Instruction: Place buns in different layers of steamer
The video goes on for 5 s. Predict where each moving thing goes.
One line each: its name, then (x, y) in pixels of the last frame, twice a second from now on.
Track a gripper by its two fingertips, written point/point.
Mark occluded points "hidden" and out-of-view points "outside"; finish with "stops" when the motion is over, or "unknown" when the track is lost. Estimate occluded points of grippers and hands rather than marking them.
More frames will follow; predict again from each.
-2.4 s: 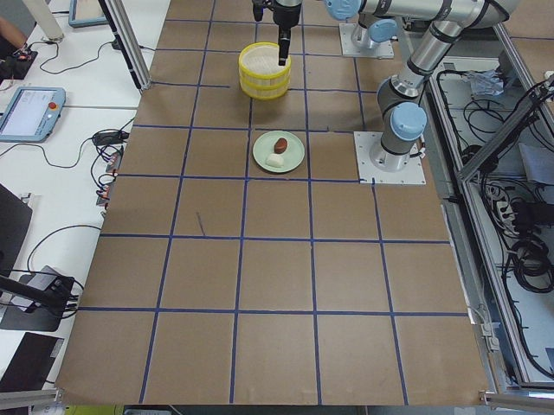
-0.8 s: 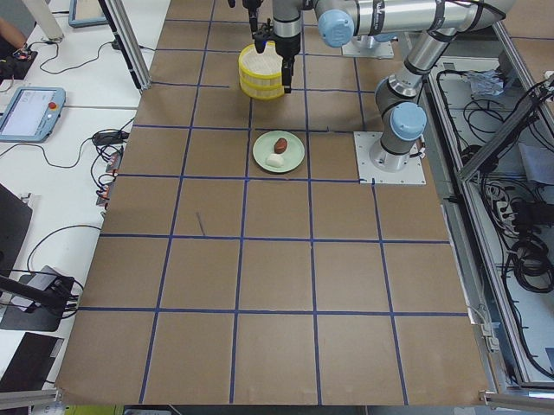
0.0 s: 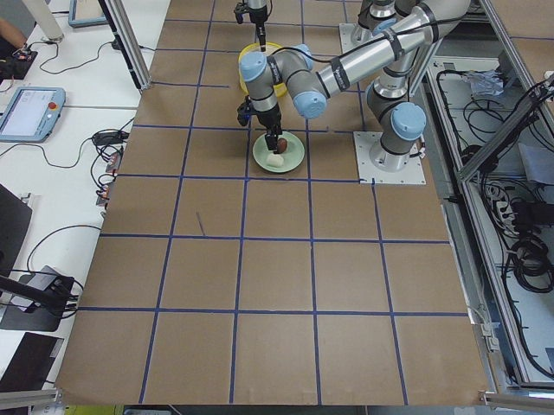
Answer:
white bun: (274, 161) (274, 161) (274, 161) (266, 147) (256, 129) (246, 112) (252, 88) (259, 74) (264, 80) hidden hidden
yellow steamer layer: (264, 65) (264, 65) (260, 54) (258, 42) (257, 31) (255, 20) (255, 19) (254, 18) (253, 16) (253, 21) (253, 32)
robot's left gripper: (278, 153)/(280, 135) (277, 163)/(280, 145) (278, 166)/(281, 148) (281, 165)/(283, 151) (275, 154)/(275, 152) (255, 118)/(256, 117) (251, 82)/(251, 81) (267, 68)/(267, 67) (271, 76)/(269, 63) (263, 102)/(265, 89) (275, 140)/(277, 124)
robot's right gripper: (266, 52)/(265, 46) (266, 51)/(266, 48) (263, 43)/(263, 42) (256, 17)/(256, 16) (256, 8)/(256, 7) (256, 8)/(256, 8) (256, 8)/(256, 8) (257, 8)/(257, 8) (256, 7)/(256, 6) (257, 6)/(257, 5) (260, 23)/(261, 22)

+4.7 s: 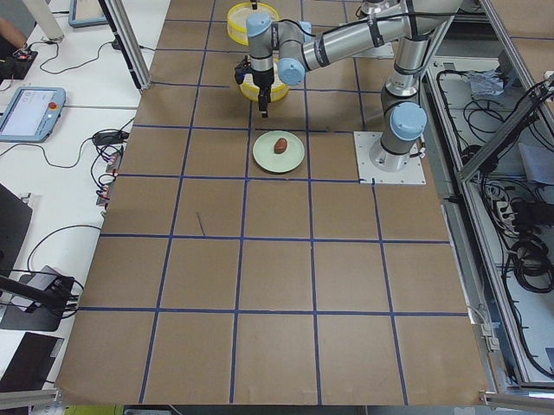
brown bun: (280, 145) (280, 145) (280, 145) (274, 138) (261, 123) (254, 110) (252, 97) (249, 83) (254, 72) (258, 61) (258, 57)
yellow steamer layer: (253, 24) (253, 38) (253, 52) (255, 62) (259, 66) (261, 67) stops
robot's left gripper: (267, 123)/(270, 109) (279, 146)/(282, 131) (283, 152)/(285, 138) (280, 148)/(280, 143) (265, 132)/(265, 130) (255, 107)/(255, 105) (251, 98)/(251, 96) (253, 85)/(253, 83) (259, 68)/(259, 66) (261, 57)/(260, 55) (264, 65)/(259, 49)
robot's right gripper: (258, 13)/(258, 12) (262, 32)/(262, 31) (261, 45)/(261, 44) (264, 46)/(265, 45) (268, 49)/(268, 48) (269, 50)/(270, 49) (270, 51)/(270, 49) (269, 50)/(270, 47) (260, 29)/(262, 18) outside outside

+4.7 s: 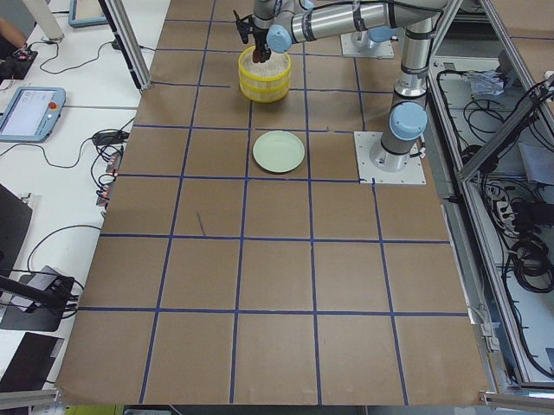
robot's left gripper: (263, 62)/(259, 52) (262, 67)/(258, 50) (254, 77)/(254, 60) (261, 80)/(262, 61) (275, 66)/(275, 48) (277, 67)/(278, 49) (277, 68)/(278, 49) (277, 67)/(277, 49) (267, 70)/(267, 52) (266, 66)/(269, 49) (269, 69)/(271, 53)

